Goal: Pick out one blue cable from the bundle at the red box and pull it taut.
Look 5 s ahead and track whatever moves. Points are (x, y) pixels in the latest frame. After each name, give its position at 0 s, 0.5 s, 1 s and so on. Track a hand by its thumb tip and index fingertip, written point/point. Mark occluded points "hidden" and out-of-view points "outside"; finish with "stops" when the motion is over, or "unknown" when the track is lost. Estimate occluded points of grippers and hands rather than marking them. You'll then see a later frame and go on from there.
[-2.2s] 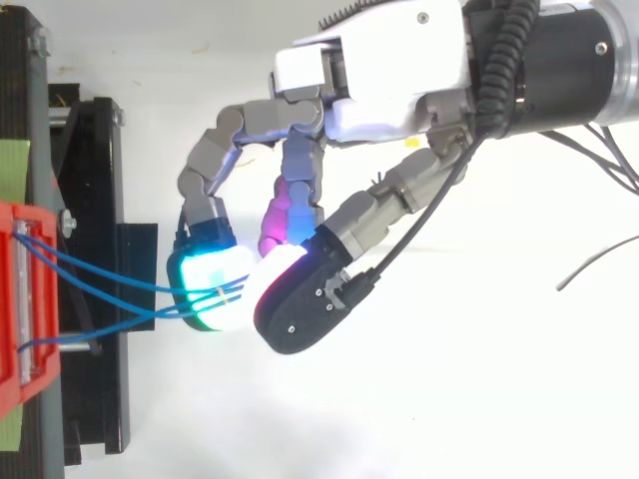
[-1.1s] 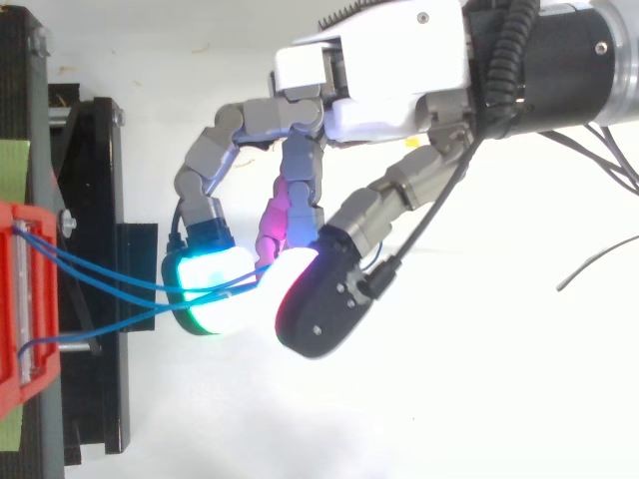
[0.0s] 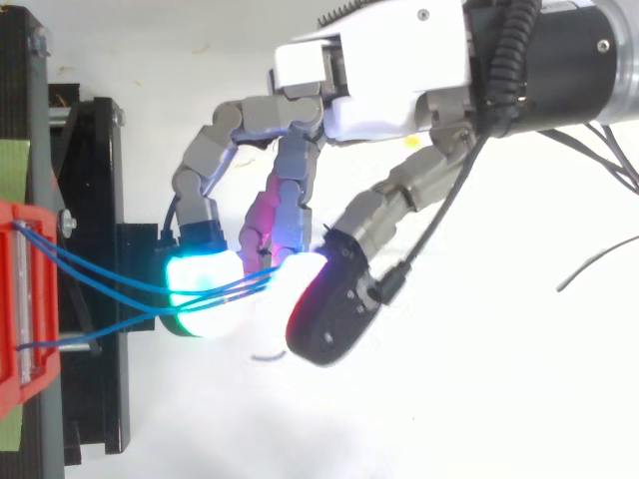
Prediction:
blue cable: (198, 293) (200, 293) (201, 292) (210, 297) (213, 297) (212, 297) (221, 293) stops
blue cable with pale marker: (186, 309) (187, 313) (188, 317) (190, 331) (191, 333) (189, 337) (192, 336) (193, 340) (194, 340) (194, 342) (194, 348)
blue cable: (172, 310) (174, 309) (175, 308) (192, 319) (196, 324) (188, 328) (189, 326) (189, 326) (192, 324) (193, 327) (192, 333)
robot hand with glowing fingertips: (288, 347)/(213, 332) (268, 335)/(216, 330) (248, 323)/(219, 329) (272, 343)/(222, 327) (277, 348)/(222, 328) (290, 355)/(221, 328) (298, 358)/(228, 328) (298, 358)/(229, 329) (298, 353)/(230, 327) (298, 350)/(231, 326) (303, 351)/(233, 328)

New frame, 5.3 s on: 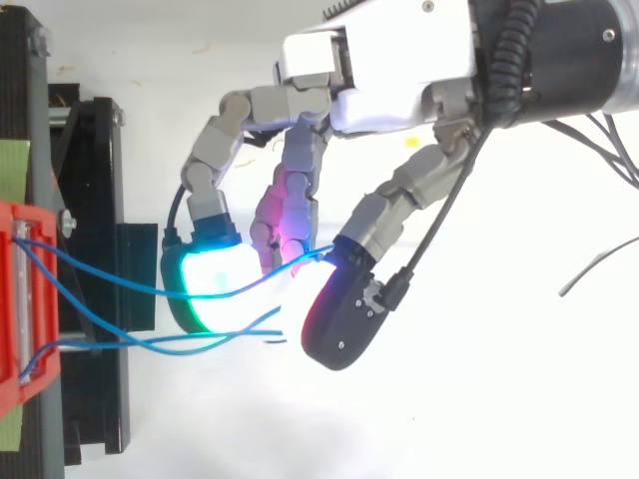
blue cable: (222, 295) (218, 293) (220, 290) (224, 298) (224, 303) (225, 308) (227, 319) (231, 324) (228, 316) (214, 282) (207, 257)
blue cable with pale marker: (194, 351) (196, 341) (202, 337) (200, 343) (199, 347) (198, 353) (204, 362) (212, 365) (210, 361) (201, 334) (214, 318)
blue cable: (192, 336) (204, 326) (204, 324) (204, 326) (204, 327) (204, 329) (205, 331) (206, 331) (204, 330) (193, 320) (183, 299)
robot hand with glowing fingertips: (307, 352)/(234, 329) (272, 313)/(223, 321) (267, 319)/(223, 322) (279, 333)/(231, 325) (268, 326)/(236, 329) (267, 333)/(239, 332) (289, 344)/(264, 336) (305, 350)/(287, 339) (288, 340)/(271, 339) (254, 300)/(231, 312) (228, 273)/(198, 291)

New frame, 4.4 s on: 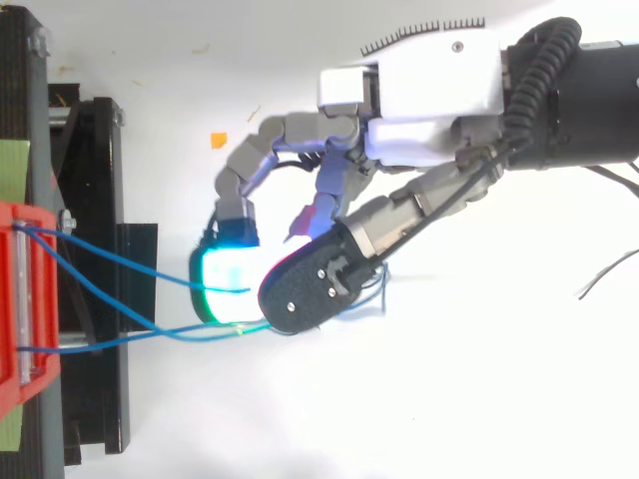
blue cable: (216, 289) (208, 253) (206, 271) (210, 290) (219, 296) (231, 294) (236, 298) stops
blue cable with pale marker: (198, 338) (216, 316) (210, 326) (171, 356) (149, 386) (138, 415) (134, 426) stops
blue cable: (196, 326) (184, 296) (182, 308) (172, 323) (167, 326) (166, 323) (170, 327) stops
robot hand with glowing fingertips: (261, 307)/(240, 317) (228, 268)/(199, 288) (230, 290)/(195, 302) (253, 313)/(220, 312) (297, 326)/(261, 319) (355, 332)/(313, 324) (392, 342)/(348, 334) (393, 347)/(349, 339) stops

